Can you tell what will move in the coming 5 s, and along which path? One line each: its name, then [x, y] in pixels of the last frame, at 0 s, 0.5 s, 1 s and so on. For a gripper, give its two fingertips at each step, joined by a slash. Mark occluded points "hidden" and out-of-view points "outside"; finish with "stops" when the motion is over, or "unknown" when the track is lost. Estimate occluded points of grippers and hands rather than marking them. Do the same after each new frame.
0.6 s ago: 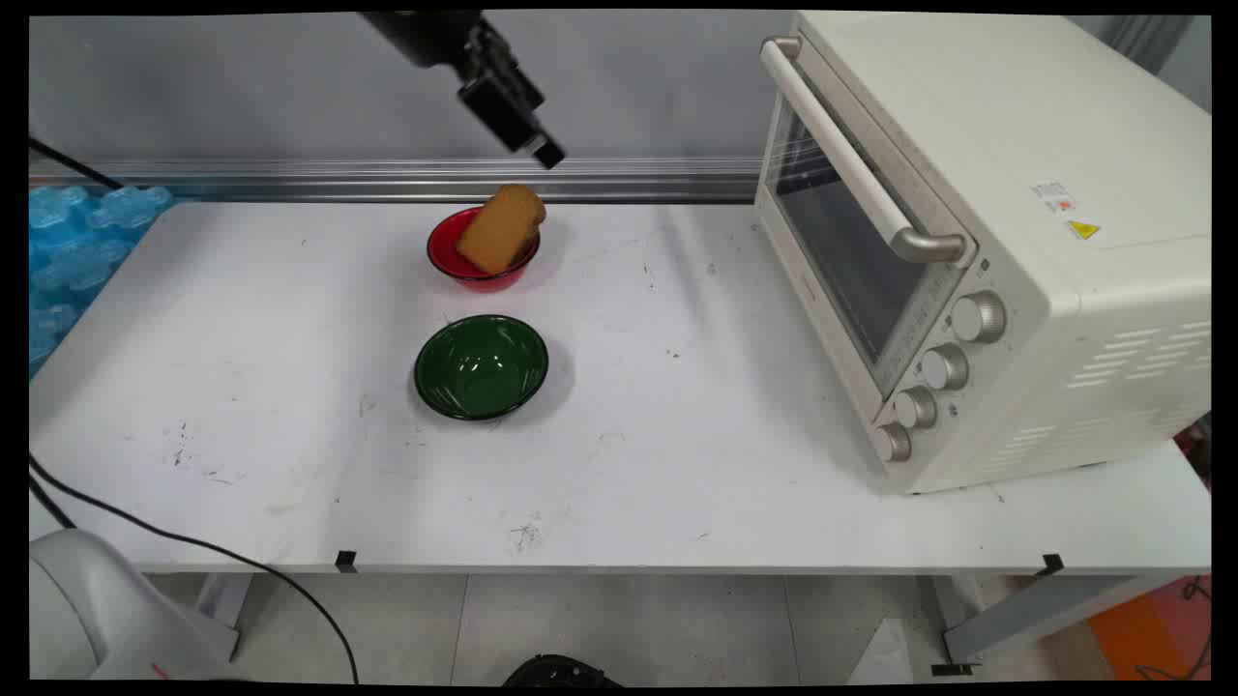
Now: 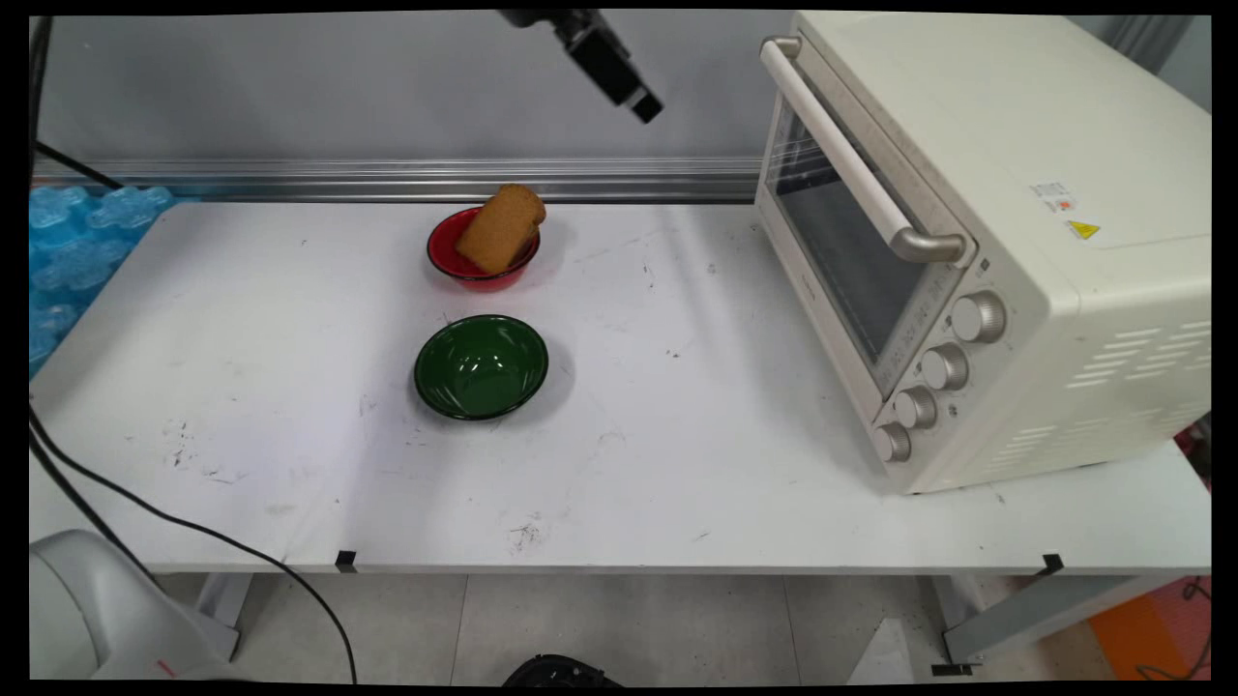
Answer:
toaster oven glass door with handle: [847, 215] [847, 215] [847, 215] [847, 215] [847, 215] [841, 217] [836, 219] [825, 224] [808, 231] [794, 238] [782, 245]
black robot gripper: [652, 116]/[644, 110] [726, 95]/[717, 89] [794, 79]/[784, 73] [827, 90]/[815, 82] [837, 97]/[827, 89] [831, 111]/[822, 102] [825, 126]/[817, 115] [810, 145]/[802, 133] [784, 171]/[776, 158] [763, 191]/[756, 177] [746, 206]/[740, 193]

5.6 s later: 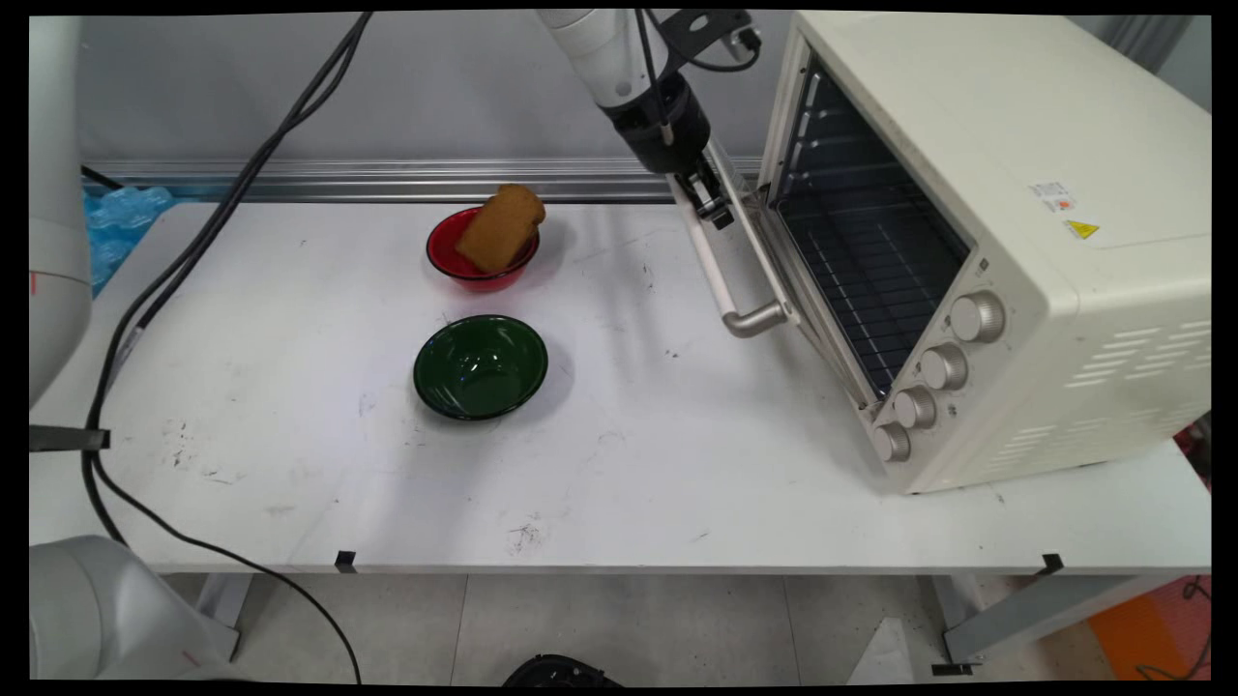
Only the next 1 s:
toaster oven glass door with handle: [768, 253] [756, 260] [747, 267]
black robot gripper: [725, 224]/[720, 211] [711, 235]/[703, 221] [693, 249]/[687, 236]

